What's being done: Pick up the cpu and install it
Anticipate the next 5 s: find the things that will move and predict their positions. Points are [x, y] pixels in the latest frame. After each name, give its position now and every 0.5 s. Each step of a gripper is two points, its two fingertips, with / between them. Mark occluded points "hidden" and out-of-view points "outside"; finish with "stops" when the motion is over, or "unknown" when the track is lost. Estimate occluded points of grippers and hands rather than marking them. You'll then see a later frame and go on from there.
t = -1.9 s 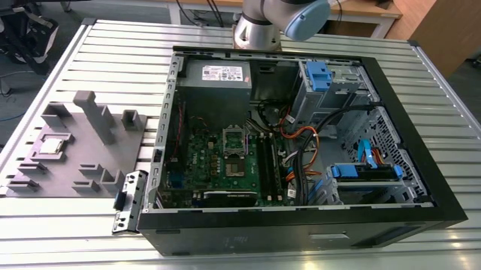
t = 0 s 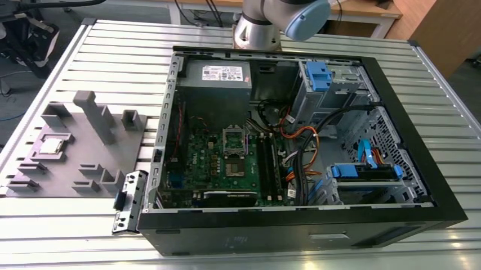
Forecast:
gripper: [48, 84]/[48, 84] [49, 88]/[49, 88] [49, 91]/[48, 91] [49, 95]/[48, 95] [49, 98]/[49, 98] [50, 100]/[49, 100] [50, 102]/[50, 102] [50, 103]/[50, 103] [50, 104]/[50, 104] stops

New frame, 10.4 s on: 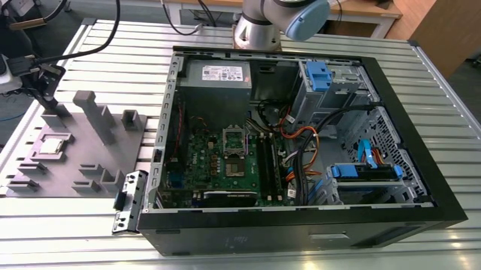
gripper: [56, 114]/[56, 114] [57, 114]/[57, 114] [56, 116]/[56, 116] [54, 118]/[54, 118] [51, 121]/[51, 121] [49, 126]/[49, 126] [49, 130]/[49, 130] [49, 134]/[49, 134] [49, 138]/[49, 138] [50, 141]/[50, 141] [51, 144]/[50, 144]

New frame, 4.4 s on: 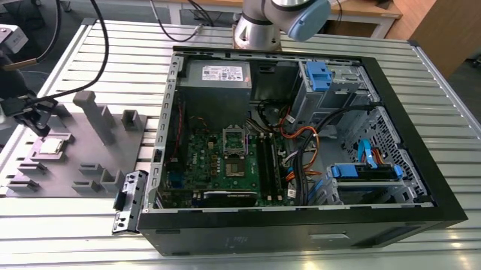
gripper: [50, 140]/[49, 140] [50, 143]/[50, 143] [51, 145]/[51, 145] [52, 147]/[51, 146] [53, 148]/[53, 148] [53, 148]/[53, 148] [53, 148]/[53, 148] [53, 148]/[53, 148] [56, 149]/[50, 148] stops

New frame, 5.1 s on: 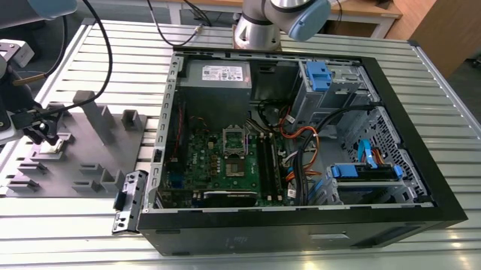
gripper: [60, 149]/[46, 148] [61, 149]/[44, 148] [64, 149]/[41, 147] [66, 151]/[43, 149] [66, 151]/[44, 150] [67, 151]/[44, 150] [69, 152]/[42, 150] stops

